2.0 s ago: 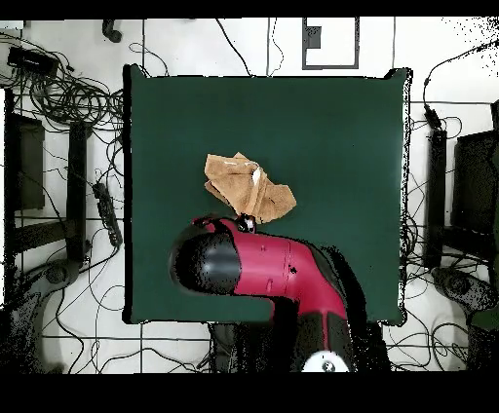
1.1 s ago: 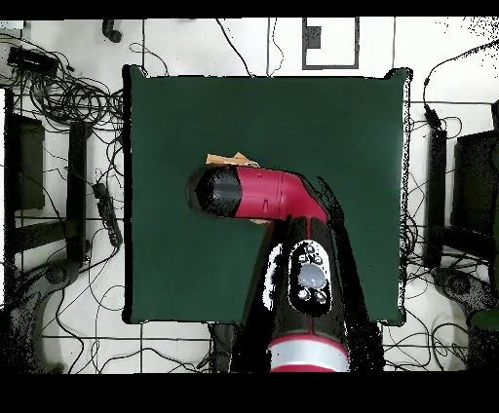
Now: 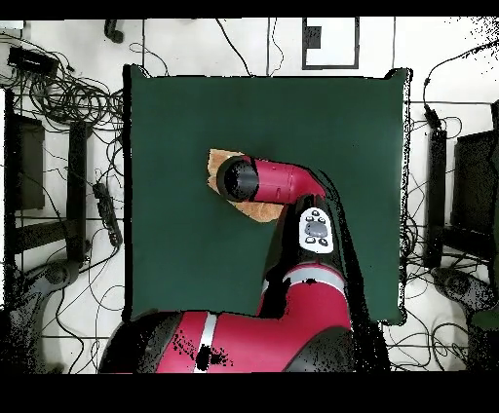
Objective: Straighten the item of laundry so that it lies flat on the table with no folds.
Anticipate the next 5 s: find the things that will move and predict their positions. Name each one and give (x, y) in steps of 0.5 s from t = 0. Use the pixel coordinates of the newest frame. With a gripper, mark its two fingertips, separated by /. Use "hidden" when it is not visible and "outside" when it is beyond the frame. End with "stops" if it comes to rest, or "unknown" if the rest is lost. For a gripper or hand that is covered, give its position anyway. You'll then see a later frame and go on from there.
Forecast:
tan towel: (251, 185) (253, 184) (253, 184) (253, 184) (253, 183) (248, 179) (226, 184) (223, 191) (246, 193) (274, 201) (285, 204)
gripper: (249, 167)/(263, 167) (250, 165)/(265, 164) (259, 163)/(259, 163) (259, 163)/(259, 163) (259, 167)/(259, 167) (247, 174)/(247, 174) (232, 182)/(232, 182) (229, 185)/(229, 185) (255, 184)/(257, 185) (247, 173)/(267, 174) (247, 166)/(266, 167)

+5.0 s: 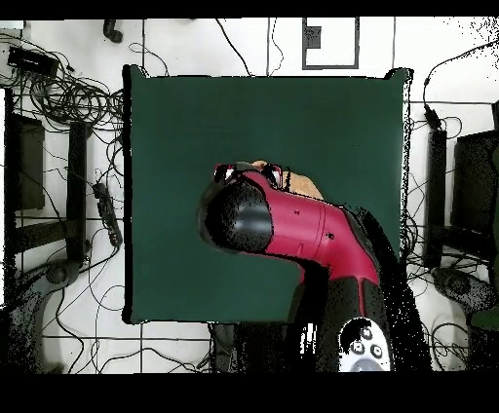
gripper: (247, 167)/(266, 168) (243, 167)/(261, 168) (241, 160)/(258, 160) (239, 156)/(256, 156) (231, 154)/(247, 154) (231, 158)/(246, 158) (234, 165)/(249, 165) (235, 165)/(249, 165) (235, 164)/(250, 164) (234, 166)/(249, 165) (234, 161)/(250, 161)

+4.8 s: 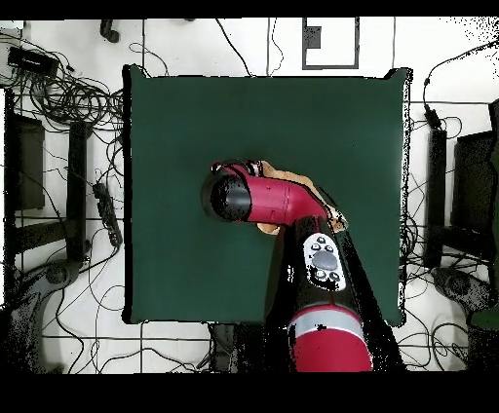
tan towel: (285, 204) (285, 204) (285, 204) (285, 204) (285, 204) (285, 204) (285, 204) (284, 204) (274, 207) (265, 206) (265, 206)
gripper: (233, 165)/(249, 164) (234, 160)/(251, 160) (235, 164)/(251, 163) (231, 178)/(247, 177) (228, 190)/(243, 189) (230, 194)/(243, 194) (238, 194)/(238, 194) (238, 193)/(238, 193) (221, 207)/(221, 207) (187, 222)/(187, 222) (179, 227)/(179, 227)

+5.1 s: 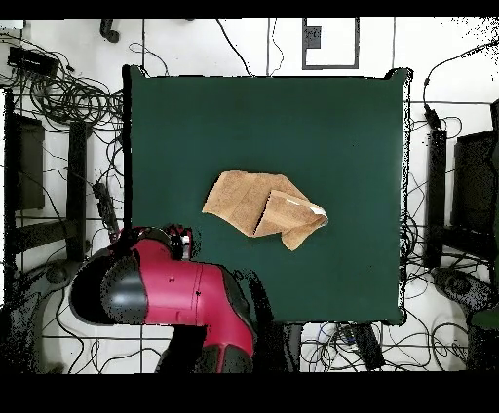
gripper: (180, 227)/(180, 227) (210, 223)/(210, 223) (237, 213)/(237, 213) (253, 200)/(253, 200) (260, 190)/(260, 190) (265, 184)/(265, 184) (275, 177)/(275, 177) (274, 170)/(290, 172) (271, 168)/(287, 170) (264, 170)/(280, 171) (262, 183)/(277, 184)

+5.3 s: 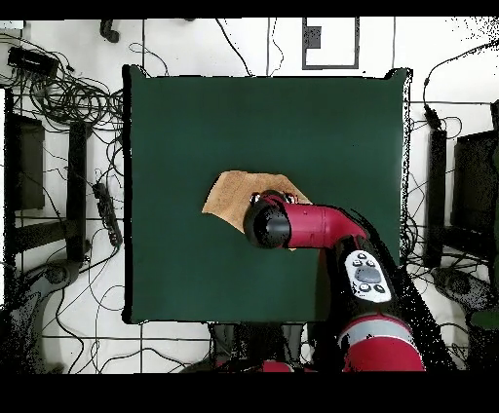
gripper: (269, 197)/(284, 198) (283, 209)/(298, 210) (284, 209)/(294, 209) (288, 208)/(288, 208) (286, 210)/(286, 210) (289, 216)/(289, 216) (292, 223)/(293, 223) (277, 231)/(295, 233) (266, 238)/(283, 239) (253, 239)/(270, 239) (259, 227)/(275, 228)

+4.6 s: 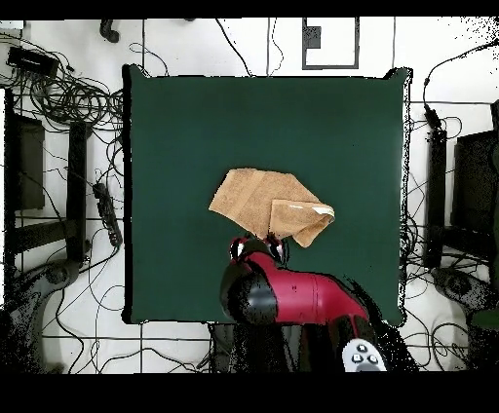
orange plastic cup: hidden hidden hidden hidden hidden hidden hidden hidden (488, 70) (474, 68) (475, 67)
gripper: (254, 235)/(271, 235) (263, 225)/(278, 226) (271, 215)/(286, 217) (274, 206)/(289, 207) (276, 201)/(290, 203) (285, 200)/(289, 201) (287, 199)/(287, 199) (287, 200)/(287, 200) (300, 194)/(300, 194) (311, 209)/(311, 209) (300, 257)/(300, 257)

